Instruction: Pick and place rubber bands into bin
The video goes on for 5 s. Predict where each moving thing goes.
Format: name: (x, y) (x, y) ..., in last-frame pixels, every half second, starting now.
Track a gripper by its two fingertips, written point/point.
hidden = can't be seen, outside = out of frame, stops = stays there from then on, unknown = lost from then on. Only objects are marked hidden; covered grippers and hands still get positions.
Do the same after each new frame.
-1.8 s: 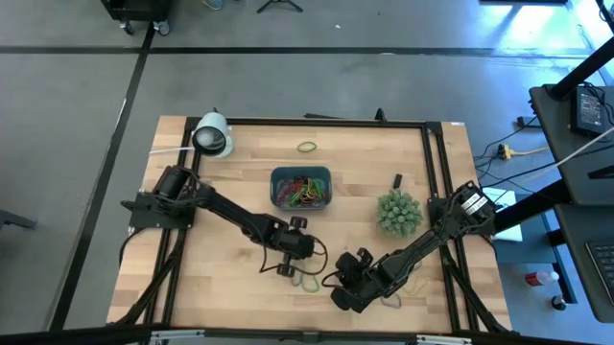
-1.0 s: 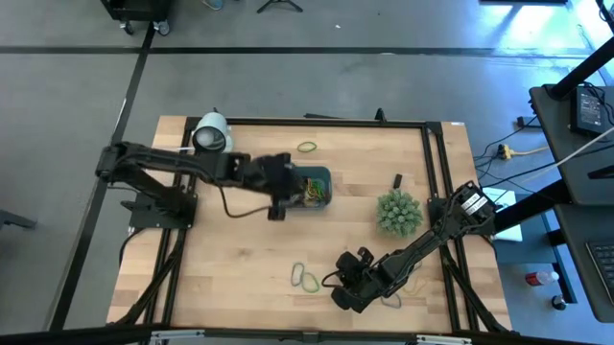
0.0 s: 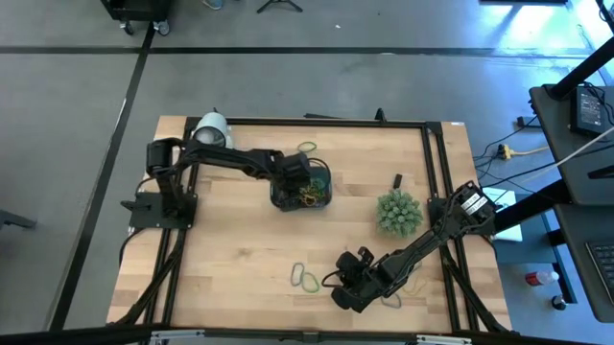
robot's left gripper: (299, 189)/(299, 194) (290, 180)/(290, 189) (259, 197)/(260, 203) (247, 204)/(247, 204) stops
robot's right gripper: (337, 276)/(337, 275) (337, 275)/(337, 275) (336, 274)/(336, 274) (338, 279)/(338, 279) (393, 280)/(394, 280) (412, 278)/(417, 276) (412, 270)/(422, 267) (413, 275)/(413, 275) (419, 267)/(421, 267) (423, 271)/(429, 269) (418, 273)/(418, 273)

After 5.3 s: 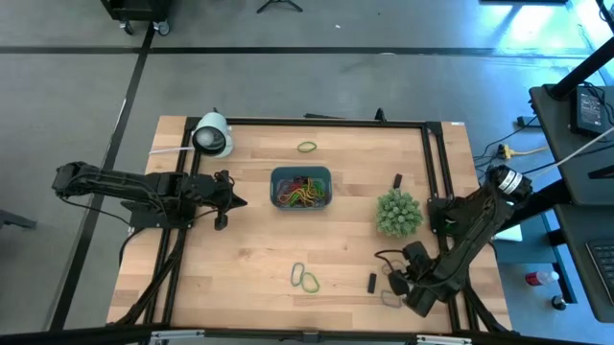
grey rubber band: (392, 268) (366, 256) (318, 196) hidden hidden (298, 189) stops
robot's left gripper: (247, 204)/(247, 204) (247, 204)/(247, 204) (248, 204)/(248, 204) (248, 204)/(248, 204) (248, 204)/(248, 204) (248, 204)/(248, 204) (250, 208)/(250, 208) (266, 226)/(266, 226) (289, 262)/(289, 263) (298, 268)/(294, 274) (301, 263)/(298, 270)
robot's right gripper: (414, 273)/(414, 273) (378, 244)/(378, 244) (325, 192)/(325, 192) (305, 177)/(305, 177) (309, 190)/(311, 188) (314, 191)/(320, 186) (321, 230)/(321, 229) (333, 247)/(334, 245) stops

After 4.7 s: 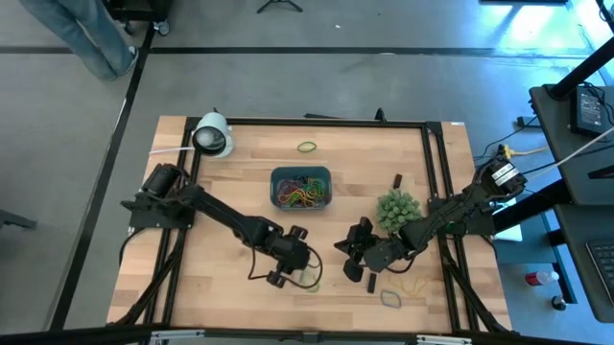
grey-blue rubber band: (297, 274) (297, 274) (295, 270) (297, 236) (305, 193) stops
robot's left gripper: (302, 261)/(299, 269) (301, 265)/(299, 271) (300, 264)/(300, 264) (298, 229)/(298, 229) (300, 182)/(300, 182) (297, 186)/(297, 190) (287, 176)/(288, 184) (257, 192)/(257, 193) (247, 201)/(247, 201) stops
robot's right gripper: (334, 248)/(335, 247) (334, 248)/(334, 247) (334, 248)/(334, 247) (334, 248)/(334, 247) (334, 248)/(334, 247) (334, 248)/(334, 247) (334, 248)/(334, 247) (334, 249)/(334, 248) (330, 252)/(330, 251) (372, 275)/(373, 275) (403, 286)/(405, 284)

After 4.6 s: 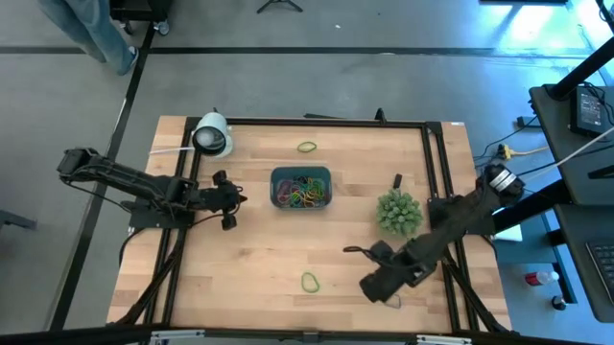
large tan rubber band: (408, 285) hidden hidden hidden hidden (316, 199) (296, 188) hidden hidden hidden (298, 190)
robot's right gripper: (382, 281)/(382, 281) (403, 285)/(407, 283) (403, 285)/(404, 284) (390, 286)/(390, 286) (356, 252)/(356, 252) (318, 197)/(318, 197) (310, 182)/(310, 182) (304, 190)/(307, 188) (305, 200)/(310, 194) (328, 251)/(331, 246) (361, 286)/(365, 282)

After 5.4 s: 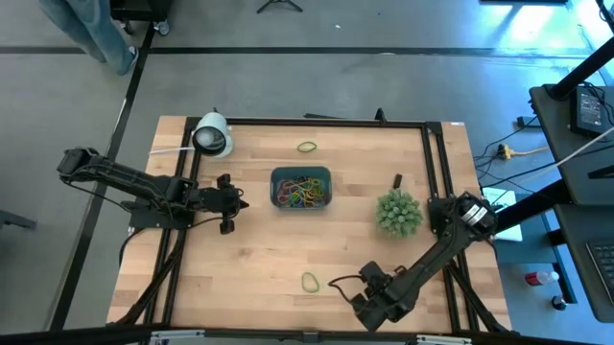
robot's right gripper: (375, 293)/(380, 289) (371, 291)/(376, 288) (368, 292)/(374, 289) (367, 288)/(378, 283) (351, 270)/(352, 269) (308, 207)/(308, 207) (306, 189)/(307, 188) (302, 193)/(309, 186) (319, 202)/(324, 195) (347, 264)/(348, 264) (389, 301)/(390, 301)

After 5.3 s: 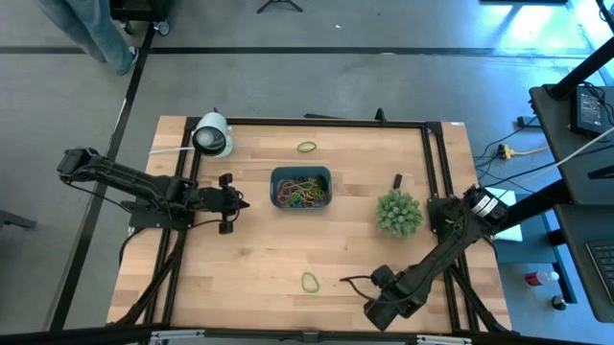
robot's left gripper: (249, 206)/(249, 206) (249, 206)/(249, 206) (249, 208)/(249, 208) (250, 208)/(250, 208) (250, 207)/(250, 208) (250, 207)/(250, 208) (250, 208)/(250, 208) (250, 209)/(250, 209) (250, 214)/(250, 214) (267, 228)/(266, 229) (301, 252)/(299, 259)
robot's right gripper: (393, 306)/(397, 303) (392, 303)/(398, 298) (390, 301)/(390, 301) (346, 270)/(346, 270) (322, 213)/(322, 213) (312, 182)/(312, 181) (306, 186)/(311, 181) (320, 215)/(324, 208) (333, 268)/(333, 267) (340, 279)/(340, 278) (335, 269)/(336, 269)

